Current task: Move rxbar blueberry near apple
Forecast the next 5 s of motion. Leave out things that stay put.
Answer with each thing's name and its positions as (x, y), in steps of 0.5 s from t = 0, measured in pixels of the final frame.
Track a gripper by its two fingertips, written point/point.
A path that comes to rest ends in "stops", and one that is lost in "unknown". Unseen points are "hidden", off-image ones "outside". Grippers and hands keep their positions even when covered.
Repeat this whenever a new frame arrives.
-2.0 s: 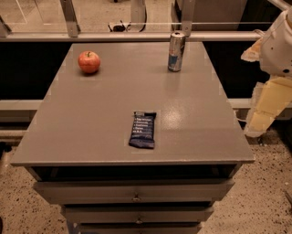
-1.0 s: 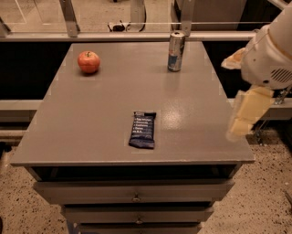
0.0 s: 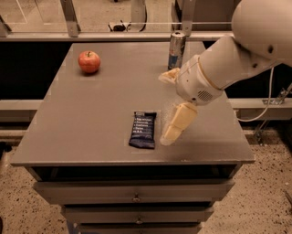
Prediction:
dark blue rxbar blueberry: (143, 130) (143, 130) (143, 130) (143, 130) (142, 130) (143, 124) (145, 109) (143, 120) (142, 123) stops
robot gripper with yellow fingers: (165, 143)/(160, 78) (151, 145)/(149, 86) (143, 147)/(143, 95) (137, 139)/(137, 112) (135, 137)/(136, 117) (135, 130)/(136, 113) (136, 112)/(137, 101) (136, 100)/(137, 94) (136, 97)/(136, 94) (133, 105)/(135, 94) (129, 119)/(138, 84)

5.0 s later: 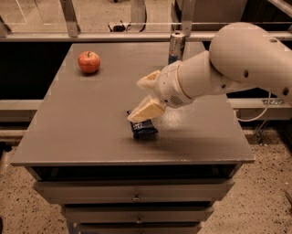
dark blue rxbar blueberry: (142, 123) (142, 123) (142, 124) (142, 125) (142, 125) (145, 120) (144, 114) stops
robot gripper with yellow fingers: (129, 119)/(138, 84) (126, 131)/(147, 81) (125, 133)/(145, 89) (125, 129)/(138, 103) (125, 124)/(134, 111) (128, 113)/(133, 106) (129, 98)/(130, 95) (127, 87)/(128, 84) (126, 83)/(128, 80) (124, 90)/(129, 78) (121, 114)/(138, 77)

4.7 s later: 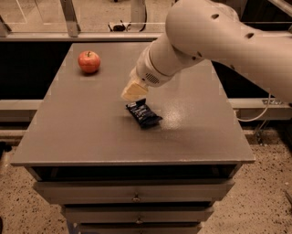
dark blue rxbar blueberry: (144, 114) (144, 114) (144, 114) (144, 114) (145, 114) (146, 110) (149, 98) (150, 90) (141, 83) (129, 75) (120, 73)
robot gripper with yellow fingers: (123, 97)/(130, 76) (120, 122)/(142, 78) (122, 131)/(146, 86) (126, 131)/(147, 97) (134, 127)/(148, 103) (141, 119)/(149, 103) (144, 103)/(150, 92) (146, 90)/(151, 83) (137, 85)/(142, 77) (126, 77)/(131, 70) (116, 75)/(122, 67)

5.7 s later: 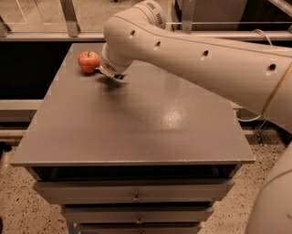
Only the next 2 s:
dark blue rxbar blueberry: (110, 73) (107, 77) (105, 79) stops
robot gripper with yellow fingers: (106, 75)/(112, 68) (100, 80)/(110, 70) (91, 91)/(111, 64) (88, 99)/(117, 56) (99, 95)/(125, 49)

